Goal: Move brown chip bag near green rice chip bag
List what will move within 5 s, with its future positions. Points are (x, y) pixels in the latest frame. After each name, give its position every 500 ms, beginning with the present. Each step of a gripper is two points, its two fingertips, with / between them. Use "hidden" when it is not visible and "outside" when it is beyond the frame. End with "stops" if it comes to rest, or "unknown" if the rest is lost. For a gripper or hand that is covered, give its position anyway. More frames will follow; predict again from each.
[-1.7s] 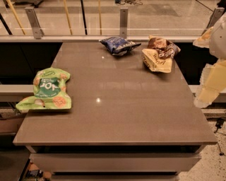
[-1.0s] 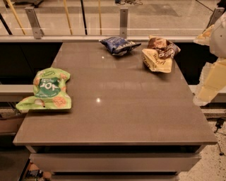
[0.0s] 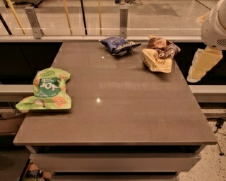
brown chip bag: (160, 54) (160, 54) (160, 54) (160, 54) (160, 54) (160, 54) (159, 53) (159, 52) (159, 49) (161, 48) (161, 48)
robot gripper: (197, 21)/(191, 81) (195, 19)/(189, 73) (186, 23)/(183, 70) (175, 32)/(174, 74) (168, 38)/(169, 77) (164, 41)/(165, 78) (161, 42)/(163, 79) (159, 46)/(162, 76) (156, 53)/(159, 65) (157, 54)/(158, 63) (157, 53)/(158, 60)

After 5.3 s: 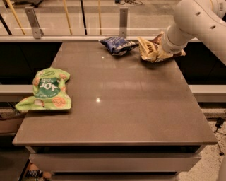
brown chip bag: (161, 48) (166, 47) (168, 46) (167, 38) (163, 40) (157, 47) (151, 53) (141, 63) (131, 71) (121, 77) (112, 81)
robot gripper: (156, 52)/(157, 59) (158, 39)/(159, 44) (159, 28)/(160, 33) (158, 19)/(159, 24) (154, 20)/(155, 25) (149, 27)/(150, 32) (144, 34)/(145, 39) (131, 47)/(132, 52) (116, 59)/(117, 65) (102, 71)/(102, 76) (90, 83)/(91, 88)

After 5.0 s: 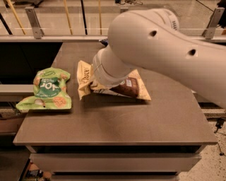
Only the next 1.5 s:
brown chip bag: (112, 81) (110, 83) (107, 86) (106, 87)
robot gripper: (90, 83)/(91, 88) (88, 86)/(89, 91) (86, 89)/(86, 94) (84, 91)/(85, 97)

